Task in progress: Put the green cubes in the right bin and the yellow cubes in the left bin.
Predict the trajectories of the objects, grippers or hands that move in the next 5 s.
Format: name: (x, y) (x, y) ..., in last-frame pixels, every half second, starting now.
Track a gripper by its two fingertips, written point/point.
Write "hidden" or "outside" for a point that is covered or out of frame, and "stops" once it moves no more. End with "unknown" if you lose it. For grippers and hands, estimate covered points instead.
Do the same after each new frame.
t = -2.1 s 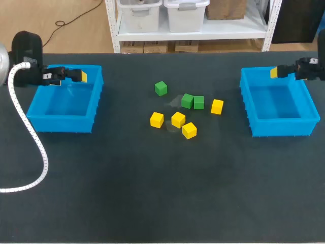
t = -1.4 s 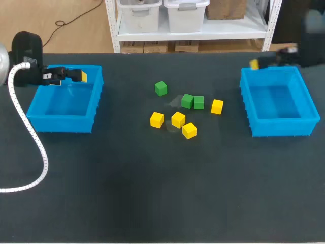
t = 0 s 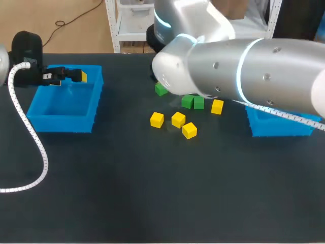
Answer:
green cube: (161, 88) (161, 88) (162, 89) (163, 87) (164, 84) (166, 82) (221, 73) (277, 64) (275, 88) (259, 98) (257, 98)
robot's right gripper: (159, 81)/(179, 66) (157, 86)/(176, 70) (154, 90)/(172, 75) (154, 97)/(171, 82) (155, 95)/(167, 83) (159, 83)/(166, 78) (213, 47)/(222, 43) (277, 56)/(288, 55) (275, 88)/(286, 86) (243, 52)/(271, 39) (206, 79)/(225, 56)

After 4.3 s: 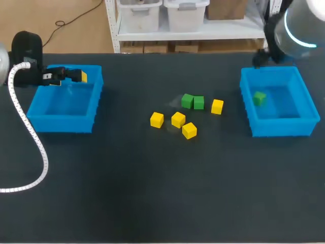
green cube: (199, 103) (199, 103) (199, 103) (199, 103) (199, 103) (200, 100) (215, 66) (258, 50) (276, 77) (271, 98) hidden
robot's right gripper: (261, 67)/(283, 60) (214, 64)/(238, 44) (210, 97)/(220, 71) (208, 107)/(207, 81) (201, 112)/(201, 89) (201, 105)/(202, 96) (214, 68)/(218, 60) (261, 54)/(269, 49) (274, 75)/(286, 68) (218, 80)/(236, 59) (190, 96)/(203, 76)

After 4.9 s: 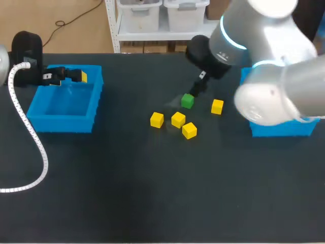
green cube: (187, 101) (187, 101) (188, 101) (201, 73) (268, 46) (282, 75) (279, 81) (275, 87) (273, 90) stops
robot's left gripper: (60, 83)/(84, 80) (60, 83)/(84, 80) (60, 83)/(84, 80) (60, 83)/(84, 80) (60, 83)/(84, 80) (60, 83)/(84, 80) (60, 83)/(84, 80) (60, 83)/(84, 80) (81, 70)/(103, 73) (130, 81)/(152, 91) (142, 103)/(164, 114)
robot's right gripper: (193, 94)/(207, 73) (182, 105)/(194, 87) (186, 106)/(194, 95) (198, 73)/(204, 67) (264, 46)/(273, 43) (277, 77)/(287, 75) (271, 78)/(285, 75) (265, 81)/(291, 75) stops

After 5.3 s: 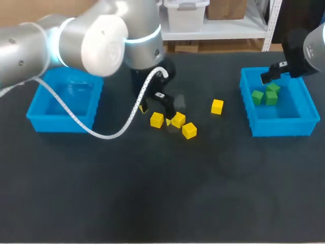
yellow cube: (157, 120) (157, 120) (156, 120) (137, 89) (89, 84) (77, 113) stops
robot's left gripper: (145, 112)/(167, 123) (145, 113)/(167, 126) (151, 120)/(159, 125) (131, 81)/(140, 85) (75, 86)/(86, 89) (60, 87)/(86, 92) (121, 76)/(148, 90) (163, 89)/(184, 106) (166, 97)/(187, 113) (165, 108)/(186, 123) (160, 108)/(182, 121)

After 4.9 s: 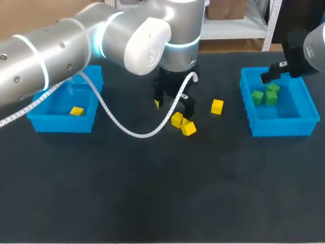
yellow cube: (178, 120) (177, 120) (169, 112) (140, 85) (88, 79) (65, 101) (56, 109) stops
robot's left gripper: (161, 107)/(183, 121) (161, 112)/(181, 125) (168, 118)/(175, 123) (135, 78)/(144, 82) (76, 81)/(86, 84) (72, 79)/(96, 85) (142, 80)/(171, 93) (168, 111)/(190, 126) (178, 116)/(198, 131) (178, 122)/(198, 138) (181, 126)/(193, 136)

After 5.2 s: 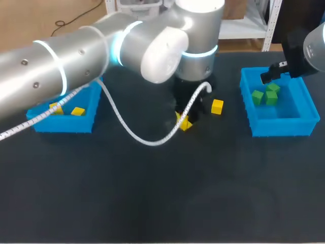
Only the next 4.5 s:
yellow cube: (185, 123) (136, 108) (86, 94) (71, 104) (70, 107) (70, 107) (70, 107) hidden hidden (70, 107)
yellow cube: (217, 107) (217, 107) (217, 107) (217, 107) (217, 107) (217, 107) (217, 107) (213, 103) (194, 84) (175, 65)
robot's left gripper: (181, 120)/(188, 125) (125, 72)/(134, 77) (76, 88)/(87, 90) (64, 85)/(83, 88) (130, 70)/(157, 81) (189, 90)/(211, 103) (203, 89)/(226, 101) (204, 98)/(226, 110) (208, 106)/(222, 115) (188, 75)/(197, 79)

